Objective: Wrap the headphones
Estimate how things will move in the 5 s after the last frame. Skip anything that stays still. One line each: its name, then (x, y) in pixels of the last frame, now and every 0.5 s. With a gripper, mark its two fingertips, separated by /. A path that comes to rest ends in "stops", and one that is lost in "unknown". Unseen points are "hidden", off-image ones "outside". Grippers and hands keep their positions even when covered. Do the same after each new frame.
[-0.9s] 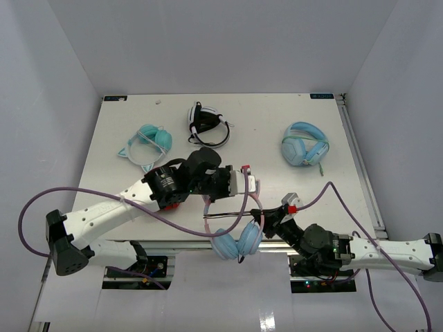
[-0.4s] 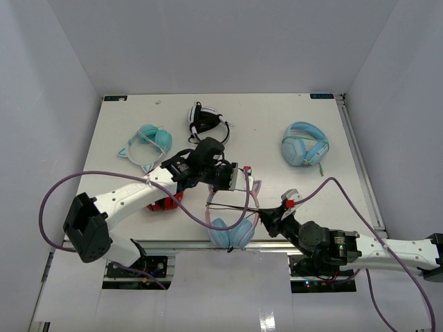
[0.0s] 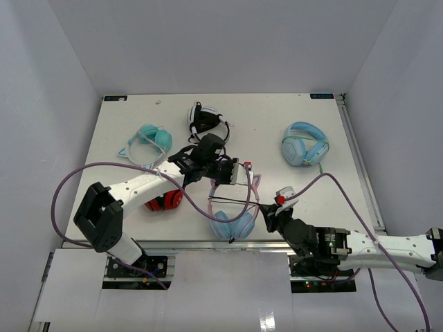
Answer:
pink and blue cat-ear headphones: (234, 207) (236, 196) (237, 194) (240, 193) (243, 189) stops
robot's left gripper: (239, 177)/(239, 179) (238, 169)/(238, 171) (240, 168)/(240, 170) (237, 168)/(236, 173) (233, 167)/(232, 179) (234, 160)/(233, 179) (236, 157)/(235, 176) (234, 144)/(238, 166) (223, 131)/(240, 143) (204, 173)/(223, 181) (199, 168)/(218, 177)
robot's right gripper: (261, 205)/(261, 205) (262, 189)/(262, 189) (264, 186)/(264, 186) (264, 182)/(264, 182) (268, 182)/(268, 182) (271, 179)/(276, 179) (268, 173)/(275, 172) (270, 166)/(280, 166) (262, 155)/(283, 152) (267, 174)/(285, 167) (268, 177)/(286, 169)

